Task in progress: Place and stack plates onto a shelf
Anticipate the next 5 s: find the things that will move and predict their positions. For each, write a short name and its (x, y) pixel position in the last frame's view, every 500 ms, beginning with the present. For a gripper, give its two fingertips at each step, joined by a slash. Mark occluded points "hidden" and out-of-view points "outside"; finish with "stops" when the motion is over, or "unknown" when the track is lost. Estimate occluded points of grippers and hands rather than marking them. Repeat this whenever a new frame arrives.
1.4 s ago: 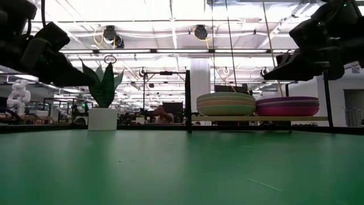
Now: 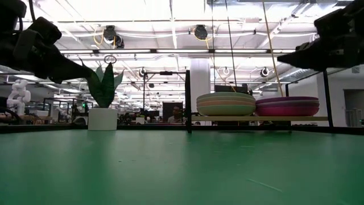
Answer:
robot's left gripper: (91, 74)/(90, 72) (91, 75)/(89, 74) (91, 76)/(90, 74) (92, 74)/(91, 73) (90, 61)/(88, 59) (88, 46)/(86, 44) (91, 49)/(89, 47) (90, 48)/(88, 45) stops
robot's right gripper: (282, 66)/(282, 66) (286, 57)/(286, 57) (290, 56)/(290, 56) stops

